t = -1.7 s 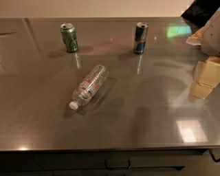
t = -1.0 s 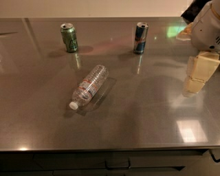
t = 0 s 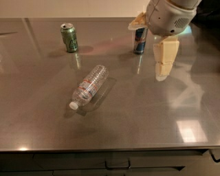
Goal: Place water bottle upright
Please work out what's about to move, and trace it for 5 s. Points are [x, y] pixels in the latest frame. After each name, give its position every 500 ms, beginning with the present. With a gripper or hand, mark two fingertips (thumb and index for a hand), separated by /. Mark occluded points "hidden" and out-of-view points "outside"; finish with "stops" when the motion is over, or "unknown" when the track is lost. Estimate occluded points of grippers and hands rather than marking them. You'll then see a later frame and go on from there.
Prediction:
robot gripper: [129, 28]/[160, 80] [110, 35]/[149, 84] [98, 43]/[141, 86] [89, 50]/[133, 87] [81, 58]/[125, 88] [76, 65]/[120, 92] [73, 72]/[117, 97] [70, 78]/[115, 101] [71, 82]/[112, 102] [75, 86]/[104, 101] [79, 87]/[97, 97]

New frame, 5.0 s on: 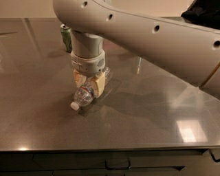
clear plastic water bottle: [92, 87] [94, 78] [92, 64] [90, 51] [90, 43] [95, 46] [99, 49] [99, 52] [100, 54] [102, 55] [104, 57]
robot gripper: [79, 87]/[97, 97] [82, 77]/[96, 87] [82, 60]/[94, 73] [81, 45]/[92, 58] [84, 36]/[91, 51] [90, 38]/[95, 53] [96, 40]/[99, 56] [97, 43]/[99, 59] [99, 43]/[100, 60] [102, 44]/[101, 61] [105, 46]/[104, 62]

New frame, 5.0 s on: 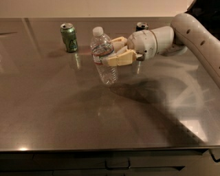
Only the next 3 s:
clear plastic water bottle: [104, 57] [107, 59] [109, 61] [109, 63] [110, 64] [109, 65] [107, 64]
robot gripper: [105, 46]/[104, 62] [108, 48]/[106, 64] [110, 50]/[108, 66] [111, 52]/[109, 68] [111, 54]/[110, 69] [111, 52]/[113, 74] [109, 44]/[123, 86]
human hand: outside outside outside outside [171, 11]/[165, 17] [175, 17]/[168, 19] [194, 20]/[183, 23]

